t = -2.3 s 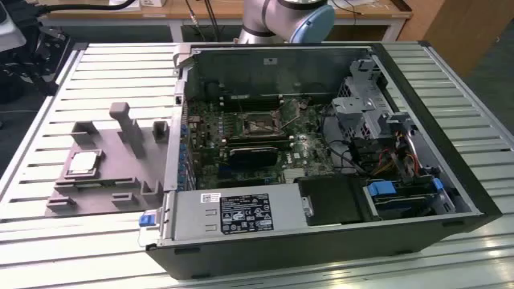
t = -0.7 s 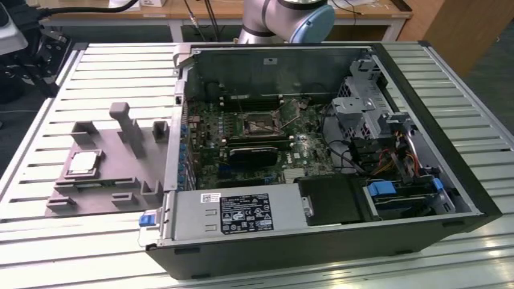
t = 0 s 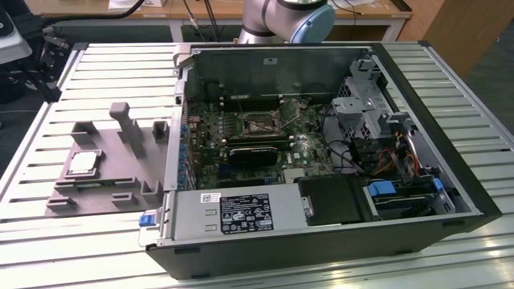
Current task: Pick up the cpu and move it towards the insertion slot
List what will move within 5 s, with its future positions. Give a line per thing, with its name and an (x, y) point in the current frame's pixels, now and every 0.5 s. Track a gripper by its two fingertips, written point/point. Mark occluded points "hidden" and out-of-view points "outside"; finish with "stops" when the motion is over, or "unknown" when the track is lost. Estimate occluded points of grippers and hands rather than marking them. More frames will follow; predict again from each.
gripper: (60, 102)/(60, 102) (61, 105)/(61, 105) (63, 109)/(63, 109) (65, 113)/(65, 113) (67, 117)/(67, 117) (69, 123)/(68, 123) (69, 128)/(69, 128) (71, 132)/(70, 132) (72, 136)/(72, 136) (73, 141)/(73, 141) (74, 145)/(74, 145)

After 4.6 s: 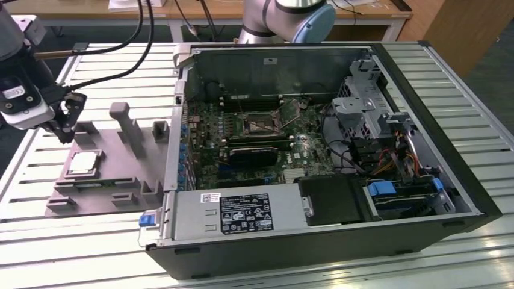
gripper: (73, 142)/(73, 142) (74, 146)/(74, 146) (74, 149)/(74, 149) (73, 151)/(73, 151) (75, 154)/(74, 154) (77, 156)/(77, 156) (79, 158)/(79, 159) (81, 161)/(80, 161) (82, 162)/(82, 162) stops

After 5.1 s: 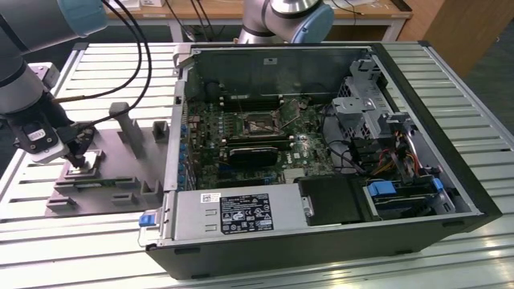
gripper: (84, 165)/(84, 165) (85, 165)/(82, 165) (90, 164)/(77, 166) (96, 163)/(70, 166) (98, 162)/(69, 165) stops

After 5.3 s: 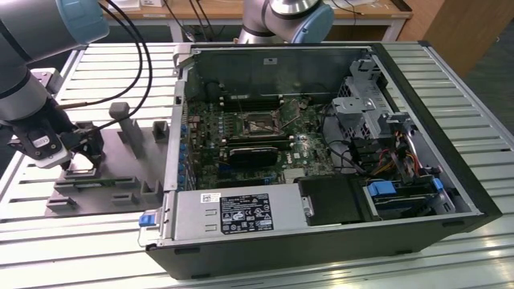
silver square CPU: (83, 162) (82, 162) (82, 162) (79, 159) (76, 156) (72, 152) (69, 147) (65, 143) (61, 138) (56, 133) (52, 128)
gripper: (100, 165)/(72, 167) (97, 165)/(75, 167) (97, 165)/(75, 167) (95, 163)/(72, 164) (93, 160)/(70, 162) (91, 157)/(67, 159) (88, 153)/(64, 155) (85, 149)/(60, 151) (80, 143)/(55, 145) (76, 137)/(50, 139) (73, 132)/(46, 134)

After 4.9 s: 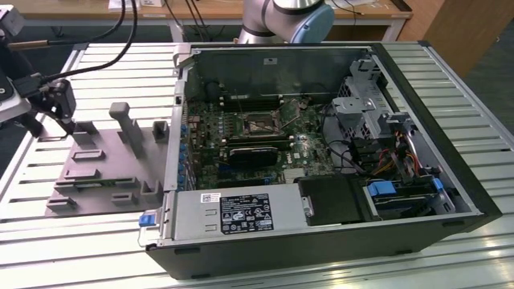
silver square CPU: (53, 129) (48, 124) (43, 117) (38, 111) (33, 104) (27, 96) (22, 91) (18, 87) (22, 86) (27, 85) (35, 85)
gripper: (73, 133)/(47, 135) (70, 128)/(42, 130) (66, 122)/(38, 124) (61, 115)/(32, 117) (56, 108)/(27, 110) (52, 100)/(21, 103) (47, 93)/(16, 96) (45, 90)/(13, 93) (45, 90)/(14, 92) (51, 90)/(20, 92) (61, 89)/(29, 92)

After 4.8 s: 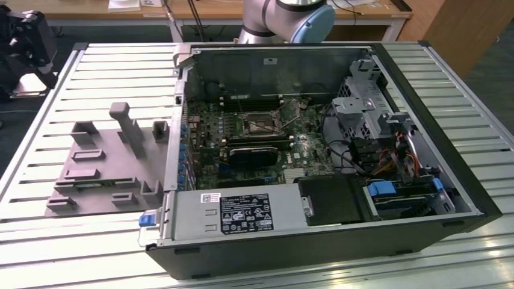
silver square CPU: (30, 85) (42, 85) (55, 84) (69, 83) (85, 83) (100, 82) (116, 82) (132, 81) (147, 80) (163, 80) (172, 79)
gripper: (57, 90)/(25, 92) (67, 89)/(36, 92) (81, 89)/(50, 91) (94, 88)/(63, 91) (108, 88)/(78, 91) (124, 87)/(94, 90) (140, 87)/(110, 89) (155, 87)/(125, 89) (169, 86)/(140, 89) (184, 86)/(155, 88) (198, 85)/(170, 88)

